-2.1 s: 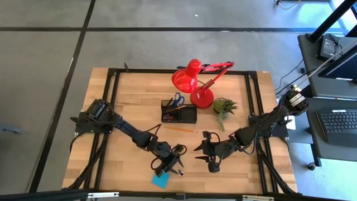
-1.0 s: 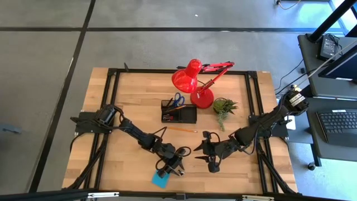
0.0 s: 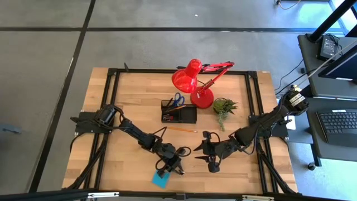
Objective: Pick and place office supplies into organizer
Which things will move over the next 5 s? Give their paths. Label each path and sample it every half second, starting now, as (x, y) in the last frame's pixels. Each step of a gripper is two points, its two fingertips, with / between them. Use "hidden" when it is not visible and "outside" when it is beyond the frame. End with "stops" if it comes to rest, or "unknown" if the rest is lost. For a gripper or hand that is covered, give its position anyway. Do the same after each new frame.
robot's left gripper: (183, 172)/(181, 174) (182, 173)/(182, 174) (182, 173)/(182, 173) (181, 172)/(180, 172) (177, 144)/(177, 145) (174, 121)/(174, 121) (174, 116)/(174, 116) (173, 117)/(174, 118) (174, 116)/(174, 119) (175, 120)/(175, 123) (180, 132)/(180, 135)

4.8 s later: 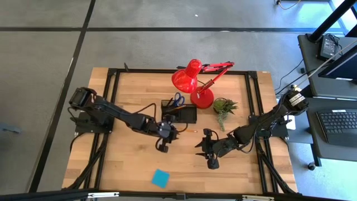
orange pencil: (181, 130) (181, 130) (181, 130) (181, 130) (180, 135) (178, 142) (177, 145) stops
robot's left gripper: (180, 134)/(179, 138) (178, 130)/(178, 133) (177, 129)/(176, 135) (177, 127)/(177, 133) (174, 135)/(174, 137) (172, 144)/(172, 145) stops
robot's right gripper: (196, 154)/(195, 148) (196, 154)/(195, 148) (196, 154)/(195, 148) (196, 154)/(195, 148) (196, 154)/(195, 148) (196, 155)/(195, 148) (188, 155)/(189, 148) (196, 149)/(196, 143) (193, 148)/(193, 142) stops

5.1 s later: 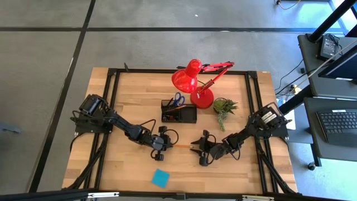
orange pencil: (177, 146) (177, 145) (177, 145) (177, 144) (177, 143) (178, 143) (180, 142) (184, 135) (184, 123) (182, 109) (180, 105)
robot's left gripper: (171, 146)/(171, 147) (171, 146)/(171, 147) (171, 146)/(171, 147) (173, 144)/(172, 146) (173, 148)/(172, 153) (170, 153)/(168, 159) (170, 150)/(168, 155) (170, 150)/(168, 156) (160, 157)/(158, 162) stops
robot's right gripper: (191, 149)/(191, 143) (191, 148)/(192, 142) (190, 146)/(191, 144) (191, 146)/(191, 145) (190, 146)/(191, 145) (190, 146)/(190, 145) (192, 144)/(192, 143) (193, 140)/(194, 139) (194, 125)/(194, 124) (193, 110)/(192, 109) (192, 105)/(192, 104)

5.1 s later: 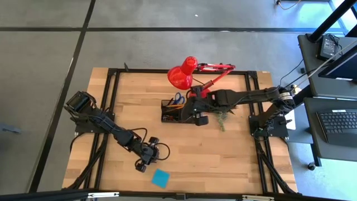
blue sticky note pad: (161, 179) (161, 179) (161, 179) (161, 179) (161, 179) (161, 179) (161, 179) (161, 179) (165, 172) (173, 156) (172, 156)
robot's left gripper: (158, 158)/(156, 162) (159, 158)/(156, 162) (159, 158)/(156, 162) (159, 158)/(156, 162) (159, 158)/(157, 162) (158, 165)/(155, 169) (160, 171)/(158, 176) (159, 175)/(158, 180) (163, 169)/(162, 174) (171, 153)/(170, 158) (170, 153)/(169, 158)
robot's right gripper: (191, 106)/(190, 104) (187, 108)/(186, 107) (186, 107)/(186, 106) (186, 108)/(186, 105) (188, 108)/(188, 104) (191, 133)/(191, 129) (188, 152)/(187, 148) (185, 159)/(184, 155) (185, 168)/(183, 164) (187, 164)/(186, 161) (187, 158)/(186, 155)

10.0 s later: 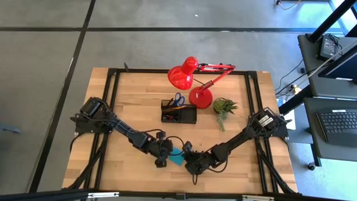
blue sticky note pad: (176, 156) (176, 156) (177, 153) (181, 139) (185, 124) (186, 117) (188, 114) stops
robot's left gripper: (170, 148)/(171, 153) (170, 149)/(170, 153) (170, 149)/(170, 154) (166, 147)/(166, 152) (160, 144)/(159, 148) (158, 144)/(158, 149) (158, 144)/(158, 149) (159, 144)/(158, 149) (159, 144)/(158, 149) (159, 144)/(159, 148) (155, 132)/(155, 137)
robot's right gripper: (183, 159)/(182, 156) (183, 158)/(181, 156) (182, 157)/(182, 157) (184, 147)/(184, 147) (188, 127)/(188, 127) (191, 118)/(191, 118) (192, 116)/(192, 115) (192, 116)/(192, 114) (188, 117)/(190, 113) (191, 123)/(192, 118) (208, 125)/(209, 120)

